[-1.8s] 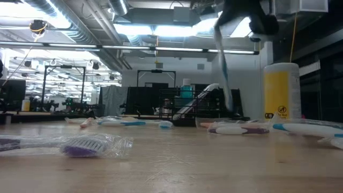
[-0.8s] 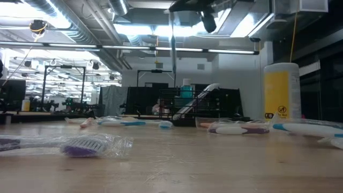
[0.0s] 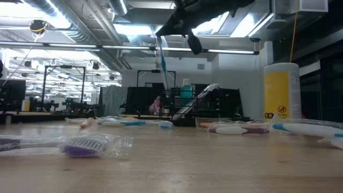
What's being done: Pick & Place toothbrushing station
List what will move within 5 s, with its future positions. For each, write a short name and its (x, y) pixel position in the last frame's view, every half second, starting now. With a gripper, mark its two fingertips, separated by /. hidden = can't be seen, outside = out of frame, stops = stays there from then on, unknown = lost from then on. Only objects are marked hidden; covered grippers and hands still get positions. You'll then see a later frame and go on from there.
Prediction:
blue and white wrapped toothbrush: (163, 67) (164, 69) (167, 75) (165, 90) (165, 93) stops
orange and white wrapped toothbrush: (234, 125) (234, 125) (234, 125) (234, 125) (234, 125) (234, 125) (234, 125) (231, 125) (228, 125) (230, 108) (234, 80)
robot's right gripper: (157, 35)/(157, 35) (158, 38)/(158, 38) (161, 44)/(161, 44) (157, 34)/(164, 47) (215, 42)/(223, 50) (271, 93)/(282, 98) (277, 109)/(291, 112) (275, 122)/(289, 125) (275, 129)/(284, 132) (245, 102)/(245, 102) (224, 43)/(224, 43)

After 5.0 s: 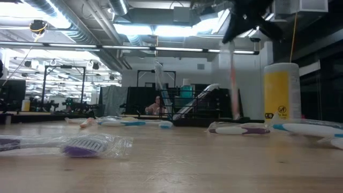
orange and white wrapped toothbrush: (234, 80) (196, 124) (197, 125) (197, 125) (197, 125) (198, 116) (199, 92) (200, 69) (202, 58) (203, 60) (203, 73)
robot's right gripper: (224, 43)/(224, 43) (216, 29)/(216, 29) (220, 44)/(223, 46) (218, 83)/(224, 89) (221, 108)/(226, 111) (221, 124)/(227, 126) (221, 96)/(221, 96) (209, 33)/(209, 33) (206, 33)/(206, 33) (209, 31)/(209, 31) (214, 44)/(214, 44)

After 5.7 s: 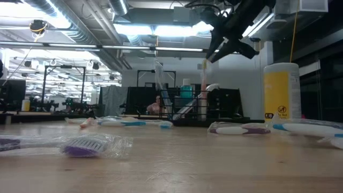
peach and white wrapped toothbrush: (251, 127) (251, 127) (251, 127) (251, 127) (251, 127) (251, 127) (244, 126) (226, 116) (210, 72) (212, 59) (210, 64)
purple and white wrapped toothbrush: (240, 130) (240, 130) (240, 130) (240, 130) (240, 130) (240, 130) (254, 132) (282, 136) stops
blue and white wrapped toothbrush: (316, 130) (316, 130) (316, 130) (316, 130) (316, 130) (316, 130) (319, 130) (324, 130) stops
robot's right gripper: (207, 59)/(211, 63) (197, 34)/(204, 44) (253, 72)/(262, 74) (258, 112)/(275, 116) (259, 118)/(273, 121) (258, 118)/(272, 121) (259, 129)/(269, 132) (228, 109)/(228, 109) (206, 39)/(206, 40) (212, 33)/(212, 33) (207, 36)/(207, 36)

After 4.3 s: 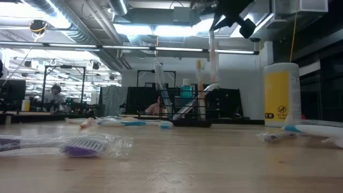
peach and white wrapped toothbrush: (213, 57) (211, 60) (208, 72) (205, 86) (204, 91) stops
purple and white wrapped toothbrush: (282, 136) (282, 136) (282, 136) (282, 136) (282, 136) (282, 136) (282, 136) (282, 136) (284, 135) (254, 99) (223, 64)
robot's right gripper: (211, 32)/(211, 32) (212, 33)/(212, 33) (204, 41)/(204, 41) (202, 65)/(202, 65) (207, 54)/(214, 58) (227, 51)/(241, 59) (289, 85)/(310, 86) (292, 118)/(315, 121) (294, 131)/(307, 133) (227, 81)/(227, 81) (210, 13)/(210, 13)

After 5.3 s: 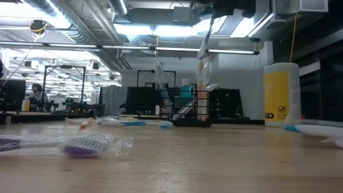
purple and white wrapped toothbrush: (205, 42) (203, 49) (199, 65) (200, 77) (199, 88) (199, 92) stops
robot's right gripper: (213, 18)/(213, 18) (206, 24)/(206, 24) (201, 44)/(201, 44) (205, 51)/(205, 51) (210, 66)/(210, 66) (200, 68)/(205, 69) (204, 24)/(211, 28) (220, 19)/(223, 28) outside outside outside

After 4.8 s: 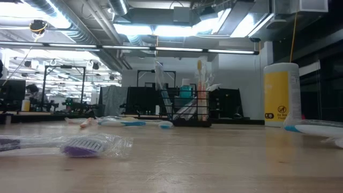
blue and white wrapped toothbrush: (324, 130) (317, 117) (305, 98) hidden hidden (189, 6) (160, 19) (166, 33) (163, 34) (153, 51) (156, 62)
robot's right gripper: outside outside outside outside outside outside outside (155, 0)/(155, 0) outside (137, 16)/(137, 16) (146, 27)/(146, 27)

